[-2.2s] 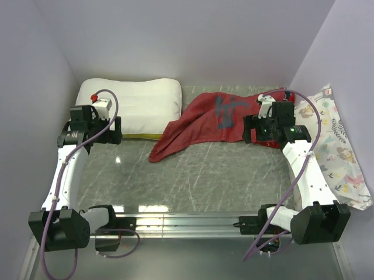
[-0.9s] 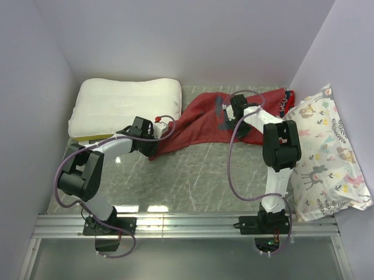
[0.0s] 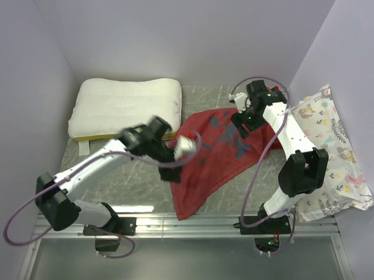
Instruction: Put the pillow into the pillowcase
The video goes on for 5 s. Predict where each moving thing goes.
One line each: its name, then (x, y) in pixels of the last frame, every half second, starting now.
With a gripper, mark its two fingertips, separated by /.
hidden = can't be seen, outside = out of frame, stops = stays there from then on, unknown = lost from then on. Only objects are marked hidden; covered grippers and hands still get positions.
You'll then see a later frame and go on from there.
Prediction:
red pillowcase: (220, 149) (220, 149) (224, 148) (230, 146) (234, 144) (234, 144) (234, 144) (235, 142) (237, 141) (229, 129) (196, 111)
robot's left gripper: (181, 169)/(181, 183) (120, 127)/(135, 132) (109, 130)/(125, 131) (117, 125)/(131, 129) (128, 127)/(141, 134) (120, 123)/(133, 126) (124, 129)/(136, 135) (167, 166)/(174, 181) (186, 171)/(187, 172) (161, 129)/(161, 129) (121, 73)/(121, 73)
robot's right gripper: (243, 138)/(255, 129) (178, 140)/(190, 131) (174, 153)/(180, 148) (216, 135)/(216, 135) (231, 147)/(241, 141) (193, 149)/(199, 138) (208, 147)/(209, 146) (220, 114)/(220, 114) (227, 105)/(227, 105) (236, 85)/(236, 85) (232, 60)/(232, 60)

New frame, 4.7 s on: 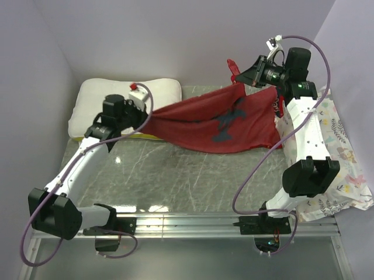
red pillowcase: (223, 121) (173, 103) (175, 111) (192, 123) (199, 129) (202, 132) (206, 129) (225, 124) (238, 121) (238, 121) (237, 117)
robot's left gripper: (149, 116)/(149, 116) (95, 51)/(95, 51) (68, 42)/(68, 42) (142, 37)/(142, 37) (170, 37)/(188, 46) (120, 89)/(139, 95) (124, 117)/(140, 122) (113, 122)/(124, 123) (163, 123)/(173, 132) (158, 130)/(169, 137) (154, 130)/(163, 137)
robot's right gripper: (236, 77)/(236, 77) (234, 52)/(234, 52) (274, 67)/(274, 67) (262, 45)/(262, 45) (290, 47)/(314, 49) (214, 130)/(227, 118) (204, 123)/(212, 115) (249, 108)/(253, 107) (233, 125)/(247, 116) (236, 165)/(246, 153) (228, 128)/(228, 128)

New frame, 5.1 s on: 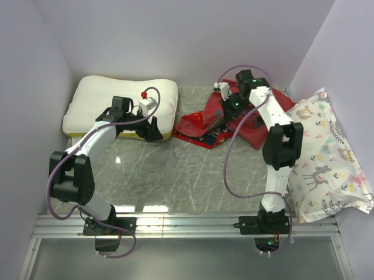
white pillow with yellow edge: (123, 108) (123, 108) (123, 108) (123, 108) (123, 108) (123, 108) (123, 112) (132, 142) (120, 150) (118, 152) (104, 140)
red pillowcase: (237, 116) (235, 117) (235, 117) (234, 121) (232, 125) (232, 125) (232, 125) (235, 126) (230, 125) (230, 124) (228, 123)
robot's left gripper: (155, 131)/(163, 138) (166, 136)/(174, 147) (208, 132)/(213, 148) (220, 148)/(221, 149) (202, 147)/(202, 165) (125, 86)/(136, 100) (126, 116)/(126, 116) (136, 144)/(136, 144) (115, 137)/(130, 143) (133, 136)/(142, 147) (115, 124)/(115, 124)
robot's right gripper: (225, 123)/(225, 123) (222, 139)/(222, 139) (227, 116)/(227, 116) (233, 112)/(233, 112) (236, 132)/(236, 132) (224, 156)/(224, 156) (224, 154)/(224, 154) (224, 154)/(224, 154) (209, 164)/(209, 164) (200, 156)/(200, 156) (207, 132)/(207, 132)

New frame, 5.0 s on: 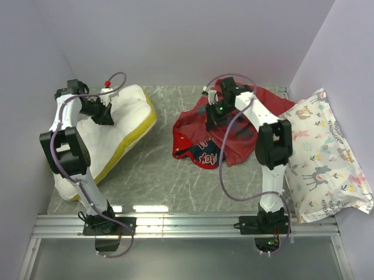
white pillow with yellow edge: (103, 139) (131, 159) (154, 174) (153, 155) (155, 142) (158, 143) (157, 143) (158, 139) (159, 138) (161, 135) (166, 136)
red pillowcase: (228, 123) (227, 123) (231, 122) (236, 121) (237, 121) (237, 120) (237, 120) (237, 120) (237, 120) (237, 119) (239, 117)
robot's left gripper: (114, 123)/(114, 123) (135, 156)/(135, 156) (169, 167)/(169, 167) (165, 140)/(165, 140) (176, 133)/(176, 133) (171, 132)/(182, 144) (188, 165)/(186, 185) (193, 163)/(193, 163) (192, 161)/(192, 162) (193, 153)/(193, 153) (215, 142)/(215, 142)
robot's right gripper: (207, 130)/(207, 130) (215, 121)/(215, 121) (218, 128)/(218, 128) (224, 140)/(224, 140) (205, 147)/(205, 147) (213, 139)/(213, 139) (213, 141)/(213, 141) (223, 150)/(229, 149) (219, 161)/(226, 158) (223, 153)/(223, 153) (224, 142)/(224, 142)

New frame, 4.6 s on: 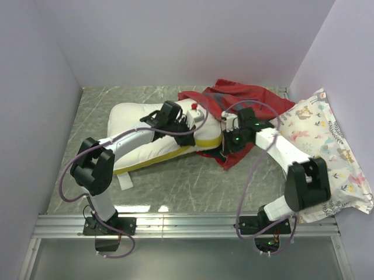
white pillow with yellow edge: (161, 134) (167, 136) (170, 137) (163, 139) (158, 142) (151, 155) (142, 173) (141, 173) (136, 166) (131, 158) (130, 157)
red pillowcase: (237, 119) (239, 117) (239, 116) (236, 119) (233, 123) (228, 132) (222, 142) (223, 140) (218, 133) (213, 125) (213, 124)
animal-print pillow: (320, 160) (320, 160) (320, 160) (319, 160) (318, 161) (316, 162) (312, 165) (309, 168) (308, 168) (307, 168) (304, 169)
robot's left gripper: (195, 144)/(195, 144) (216, 148)/(216, 149) (203, 149)/(203, 149) (190, 136)/(196, 139) (146, 110)/(159, 115) (141, 138)/(145, 141) (140, 144)/(147, 149) (141, 130)/(149, 139) (152, 142)/(152, 142) (124, 127)/(125, 127) (133, 130)/(142, 146)
robot's right gripper: (225, 153)/(225, 153) (224, 143)/(224, 143) (221, 149)/(221, 149) (203, 157)/(203, 157) (204, 130)/(214, 124) (186, 155)/(186, 155) (178, 130)/(186, 125) (186, 140)/(197, 133) (183, 136)/(183, 136) (158, 135)/(167, 127) (196, 155)/(204, 149)

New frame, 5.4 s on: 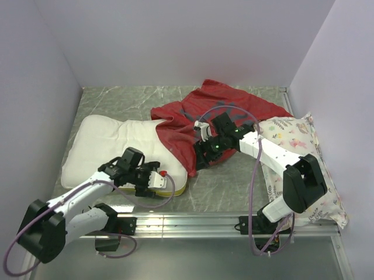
white pillow with yellow edge: (124, 155) (129, 152) (129, 149) (133, 136) (141, 140) (139, 142) (138, 142) (133, 145) (132, 152) stops
red pillowcase: (213, 123) (214, 121) (215, 119) (220, 117) (220, 121) (215, 126) (215, 127) (212, 131) (210, 138) stops
robot's left gripper: (156, 173)/(154, 193) (161, 171)/(161, 176) (161, 167)/(162, 170) (161, 138)/(163, 139) (169, 149)/(174, 149) (150, 130)/(159, 138) (135, 135)/(147, 137) (146, 141)/(148, 141) (144, 145)/(150, 145) (132, 119)/(143, 126) (132, 127)/(141, 132)
robot's right gripper: (195, 169)/(204, 162) (191, 172)/(200, 164) (189, 167)/(189, 167) (184, 161)/(184, 161) (184, 182)/(185, 178) (176, 119)/(184, 112) (177, 127)/(181, 124) (157, 135)/(157, 135) (163, 153)/(166, 151) (156, 105)/(166, 100) (162, 120)/(162, 120)

